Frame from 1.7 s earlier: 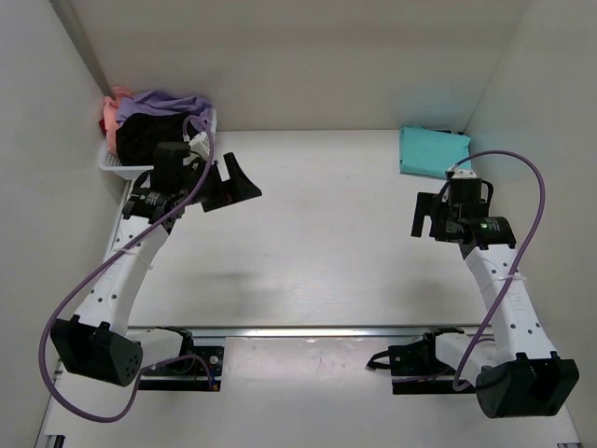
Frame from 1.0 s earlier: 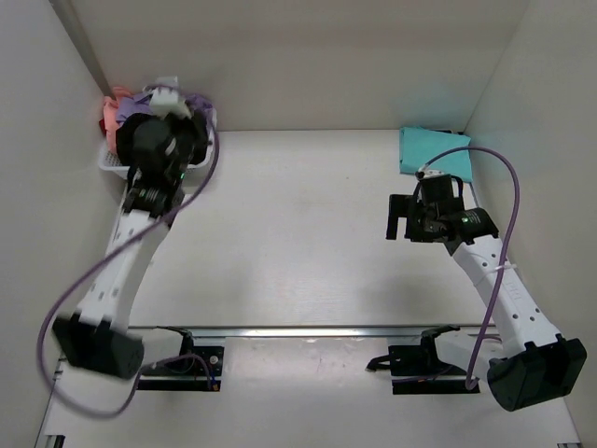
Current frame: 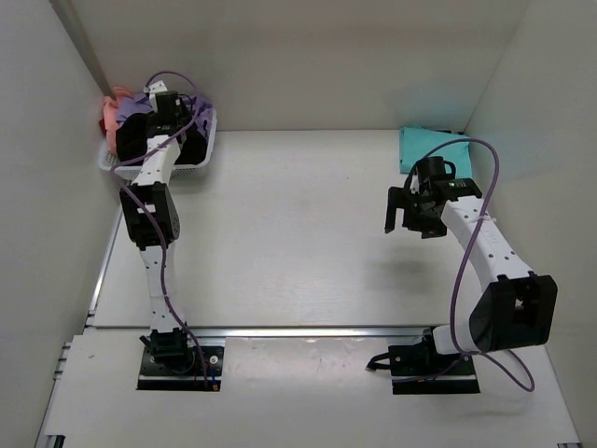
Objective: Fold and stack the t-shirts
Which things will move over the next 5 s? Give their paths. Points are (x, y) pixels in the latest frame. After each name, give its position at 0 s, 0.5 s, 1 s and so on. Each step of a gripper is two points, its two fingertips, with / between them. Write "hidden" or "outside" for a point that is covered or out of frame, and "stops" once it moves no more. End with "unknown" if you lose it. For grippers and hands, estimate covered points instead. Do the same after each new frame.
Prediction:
black t-shirt: (160, 139) (160, 138) (204, 112) (281, 149) (309, 248) (310, 246) (311, 245) (292, 153) (291, 180) (308, 218) (329, 244)
robot's left gripper: (169, 136)/(188, 126) (186, 149)/(186, 149) (195, 65)/(195, 65) (251, 96)/(257, 92) (263, 202)/(276, 190) (257, 240)/(273, 230) (272, 229)/(272, 229) (219, 137)/(219, 137) (203, 128)/(203, 128) (219, 160)/(234, 146) (232, 219)/(249, 208)
robot's right gripper: (387, 232)/(419, 236) (379, 233)/(412, 235) (380, 239)/(413, 242) (379, 234)/(411, 238) (346, 239)/(370, 238) (337, 243)/(362, 243) (347, 226)/(347, 226) (394, 151)/(394, 151) (439, 163)/(439, 163) (412, 160)/(415, 160) (396, 182)/(420, 186)

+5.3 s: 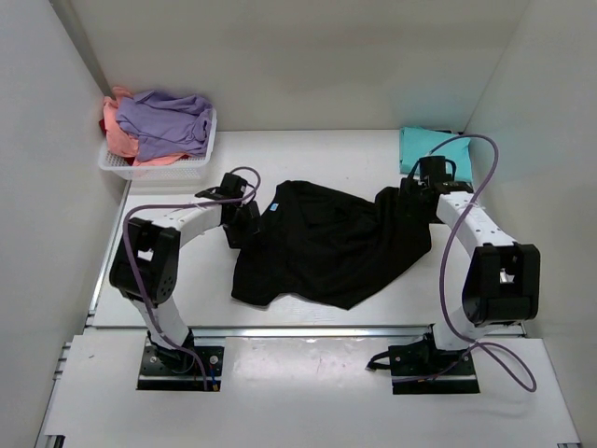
black t-shirt: (329, 244) (327, 244) (320, 229) (325, 201) (330, 202) (334, 220) (331, 229) (331, 229) (331, 229) (331, 229) (328, 204)
robot's left gripper: (247, 248)/(266, 239) (255, 251)/(256, 250) (239, 231)/(239, 231) (241, 188)/(241, 188) (230, 183)/(230, 183) (234, 191)/(243, 184) (232, 226)/(245, 218) (232, 253)/(248, 244) (243, 245)/(243, 245) (243, 245)/(243, 245) (239, 232)/(239, 232)
robot's right gripper: (401, 217)/(426, 221) (403, 247)/(405, 247) (405, 221)/(405, 221) (407, 163)/(407, 163) (427, 171)/(427, 171) (406, 161)/(416, 163) (422, 202)/(442, 208) (414, 224)/(432, 229) (403, 234)/(421, 239) (399, 244)/(410, 247) (403, 216)/(403, 216)

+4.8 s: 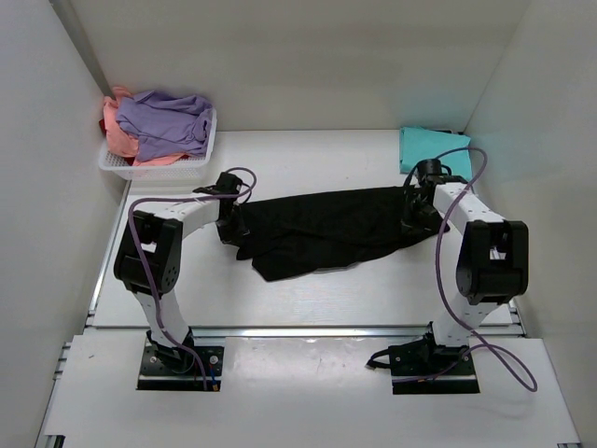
black t-shirt: (331, 229) (321, 157) (308, 130) (310, 155) (310, 136) (309, 163) (307, 224) (306, 236) (307, 229) (308, 225) (309, 223)
robot's left gripper: (240, 245)/(240, 245) (227, 105)/(227, 105) (188, 56)/(188, 56) (199, 57)/(199, 57) (212, 72)/(212, 72) (226, 153)/(226, 153) (232, 285)/(232, 285) (236, 267)/(236, 267) (235, 241)/(235, 241) (234, 228)/(234, 228) (230, 217)/(236, 210)
robot's right gripper: (403, 233)/(403, 233) (427, 126)/(427, 126) (434, 108)/(434, 108) (432, 94)/(432, 94) (413, 88)/(413, 88) (405, 177)/(405, 177) (400, 274)/(400, 274) (400, 277)/(400, 277) (400, 249)/(400, 249) (402, 244)/(402, 244) (405, 220)/(411, 224)

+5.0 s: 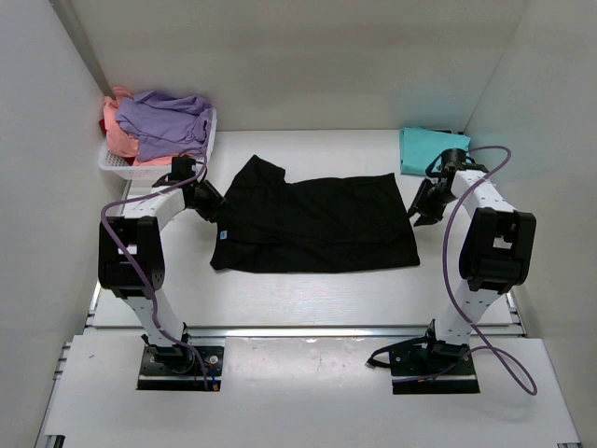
robot's left gripper: (230, 217)/(236, 210) (240, 193)/(250, 184) (233, 175)/(247, 166) (234, 176)/(250, 169) (241, 173)/(241, 173) (241, 174)/(241, 174) (241, 169)/(241, 169) (233, 160)/(233, 160) (232, 169)/(241, 165) (234, 175)/(247, 170) (241, 176)/(241, 176)
robot's right gripper: (405, 220)/(411, 224) (394, 194)/(403, 198) (383, 187)/(393, 191) (381, 180)/(391, 184) (381, 171)/(393, 176) (383, 171)/(396, 176) (389, 172)/(389, 172) (394, 172)/(394, 172) (391, 190)/(391, 190) (388, 195)/(388, 195) (387, 198)/(387, 198)

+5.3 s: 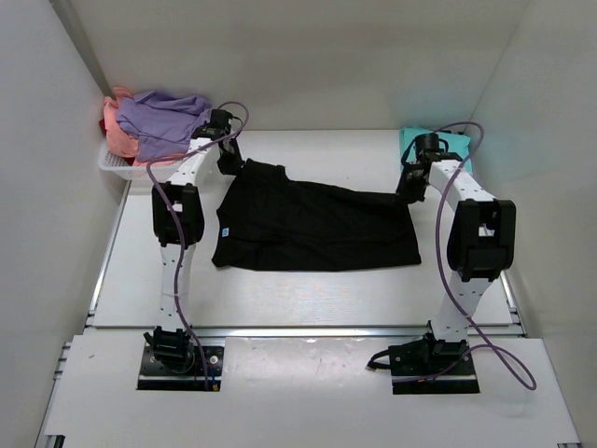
black t-shirt: (308, 225) (312, 231) (317, 239) (317, 239) (319, 238) (330, 231) (314, 233) (301, 233) stops
robot's left gripper: (240, 175)/(240, 175) (231, 193)/(231, 193) (228, 222)/(228, 222) (231, 221)/(235, 220) (252, 250)/(252, 250) (271, 208)/(272, 208) (289, 184)/(289, 184) (280, 170)/(281, 170) (279, 191)/(288, 188) (253, 300)/(268, 295) (268, 307)/(284, 303)
robot's right gripper: (396, 203)/(396, 203) (406, 210)/(406, 210) (407, 223)/(407, 223) (407, 207)/(408, 207) (381, 213)/(381, 213) (384, 248)/(384, 248) (335, 285)/(335, 285) (319, 276)/(319, 276) (340, 249)/(350, 251) (357, 300)/(368, 302) (346, 298)/(357, 301)

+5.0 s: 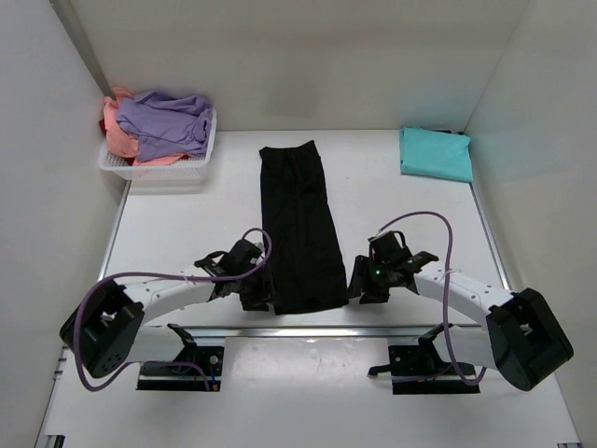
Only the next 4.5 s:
black t-shirt: (300, 231) (300, 232) (300, 232) (301, 227) (302, 222) (302, 212) (304, 209) (304, 209) (304, 209) (303, 222)
robot's left gripper: (266, 308)/(283, 303) (279, 306)/(281, 306) (277, 307)/(279, 306) (268, 317)/(269, 317) (281, 248)/(282, 247) (274, 229)/(276, 228) (259, 215)/(269, 206) (259, 241)/(271, 230) (260, 259)/(276, 250) (272, 260)/(272, 260)
robot's right gripper: (346, 298)/(358, 301) (341, 292)/(358, 298) (340, 297)/(345, 299) (347, 320)/(347, 320) (342, 267)/(342, 267) (337, 220)/(337, 220) (341, 206)/(348, 208) (352, 224)/(363, 229) (331, 251)/(346, 260) (338, 262)/(338, 262)

